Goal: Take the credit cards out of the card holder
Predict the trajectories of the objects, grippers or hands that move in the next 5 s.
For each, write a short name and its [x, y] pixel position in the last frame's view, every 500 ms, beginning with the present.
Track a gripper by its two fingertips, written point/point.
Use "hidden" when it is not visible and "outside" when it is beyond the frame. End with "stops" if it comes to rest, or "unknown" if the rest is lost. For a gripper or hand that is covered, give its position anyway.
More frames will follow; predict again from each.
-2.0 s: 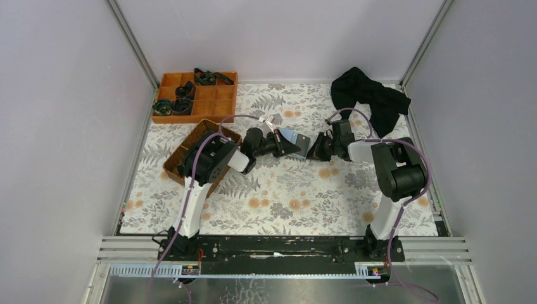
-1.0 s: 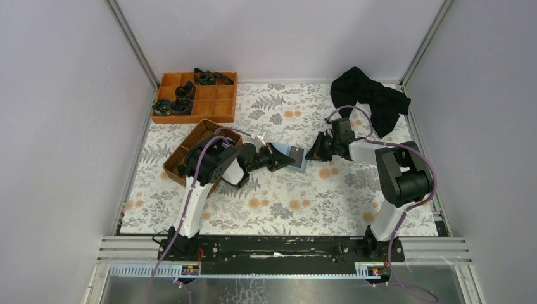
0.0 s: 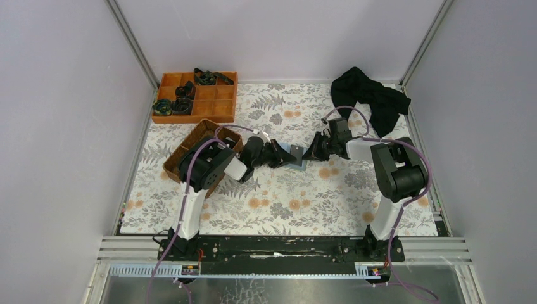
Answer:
robot's left gripper: [295, 158]/[296, 157] [291, 155]/[292, 154] [289, 153]/[290, 153] [289, 152]/[290, 151] [294, 153]/[296, 152] [298, 154]/[299, 153] [295, 155]/[296, 154] [289, 155]/[291, 154] [285, 154]/[286, 153] stops

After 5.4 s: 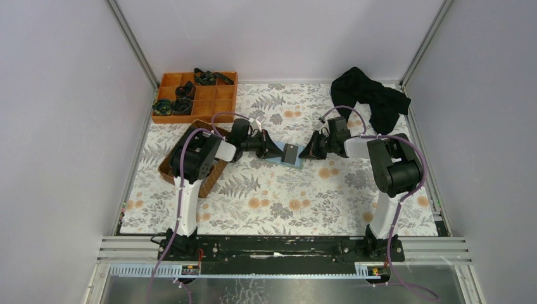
black credit card: [290, 154] [290, 154] [280, 147] [279, 138] [285, 129] [292, 132] [301, 139] [307, 139] [307, 145] stops
robot's left gripper: [283, 153]/[283, 152] [282, 152]/[282, 152] [275, 145]/[275, 145] [273, 138]/[273, 138] [277, 127]/[277, 127] [283, 131]/[283, 131] [291, 138]/[291, 138] [263, 119]/[273, 116] [229, 141]/[239, 138] [234, 150]/[242, 149] [235, 136]/[246, 133]
robot's right gripper: [299, 156]/[299, 156] [299, 156]/[299, 156] [299, 156]/[299, 156] [299, 156]/[299, 156] [298, 139]/[305, 139] [298, 140]/[302, 139] [301, 138]/[301, 138] [307, 138]/[307, 138] [307, 143]/[307, 143] stops

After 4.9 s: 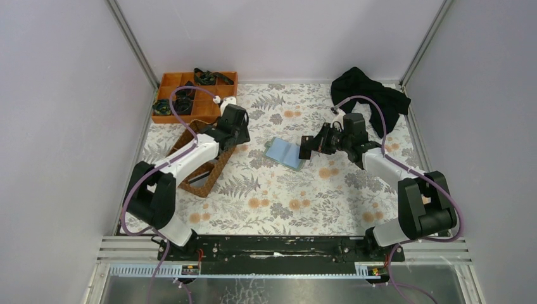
black credit card: [306, 147] [306, 148] [307, 147] [307, 147] [306, 147] [304, 141] [269, 136] [248, 130] [244, 130] stops
brown wicker basket: [198, 158] [198, 158] [198, 157] [199, 156] [211, 157] [216, 157] stops
robot's left gripper: [235, 138]/[246, 135] [220, 141]/[233, 131] [220, 138]/[230, 126] [229, 134]/[233, 129] [246, 148]/[253, 141] [247, 144]/[264, 131] [204, 142]/[219, 125] [194, 155]/[209, 137] [194, 156]/[209, 139] stops
robot's right gripper: [306, 146]/[306, 146] [306, 146]/[306, 146] [307, 145]/[307, 145] [308, 145]/[308, 145] [307, 145]/[307, 145] [305, 141]/[305, 141] [267, 134]/[267, 134] [246, 142]/[246, 142] stops

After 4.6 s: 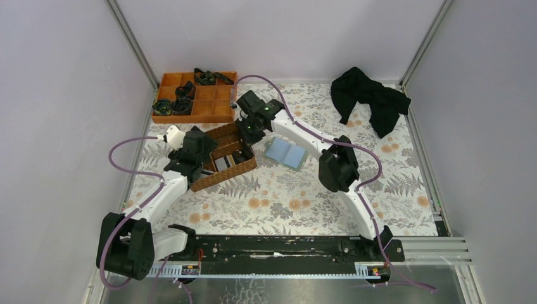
blue card holder: [286, 154] [286, 154] [286, 154] [286, 154] [286, 154] [286, 154] [286, 154] [286, 154] [287, 155] [292, 159] [299, 167]
brown wicker basket: [218, 156] [218, 156] [219, 156] [221, 156] [221, 156] [221, 155] [209, 155] stops
robot's left gripper: [195, 157]/[211, 140] [196, 158]/[212, 141] [196, 158]/[213, 142] [200, 155]/[217, 140] [249, 139]/[269, 133] [271, 146]/[291, 142] [255, 144]/[274, 138] [265, 140]/[282, 137] [258, 134]/[276, 131] [258, 136]/[276, 133] [274, 143]/[290, 142]
robot's right gripper: [244, 145]/[244, 145] [245, 144]/[245, 144] [243, 150]/[248, 147] [243, 147]/[252, 141] [287, 134]/[295, 133] [308, 132]/[313, 132] [301, 143]/[307, 143] [293, 153]/[306, 151] [283, 145]/[283, 145] [293, 160]/[293, 160] [304, 151]/[304, 151]

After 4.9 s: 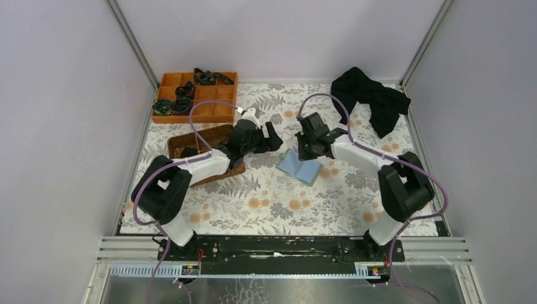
robot's left gripper: [266, 143]/[283, 141] [286, 147]/[299, 147] [290, 164]/[303, 165] [284, 163]/[299, 165] [281, 162]/[296, 163] [279, 165]/[294, 165] [270, 159]/[286, 158] [273, 161]/[288, 159] [277, 161]/[291, 159] [287, 159]/[301, 157] [291, 159]/[305, 158]
robot's right gripper: [300, 157]/[300, 157] [324, 170]/[324, 170] [318, 167]/[318, 167] [316, 158]/[316, 158] [314, 157]/[314, 157] [299, 161]/[299, 161] [293, 164]/[293, 164] stops

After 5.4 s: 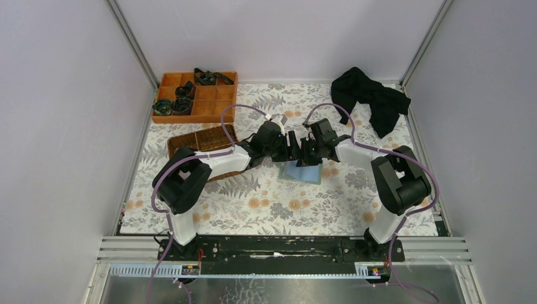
robot's left gripper: [293, 158]/[306, 157] [302, 154]/[315, 153] [299, 157]/[312, 155] [282, 160]/[299, 159] [286, 161]/[303, 160] [285, 162]/[302, 161] [286, 161]/[302, 160] [287, 162]/[303, 161] [287, 162]/[303, 162] [296, 166]/[310, 165] [303, 166]/[316, 164]
robot's right gripper: [297, 164]/[297, 164] [307, 158]/[307, 158] [308, 161]/[308, 161] [305, 163]/[305, 163] [304, 163]/[304, 163] [304, 163]/[304, 163] [304, 163]/[304, 163] [305, 164]/[305, 164] [304, 167]/[304, 167] [304, 167]/[304, 167] [310, 165]/[310, 165]

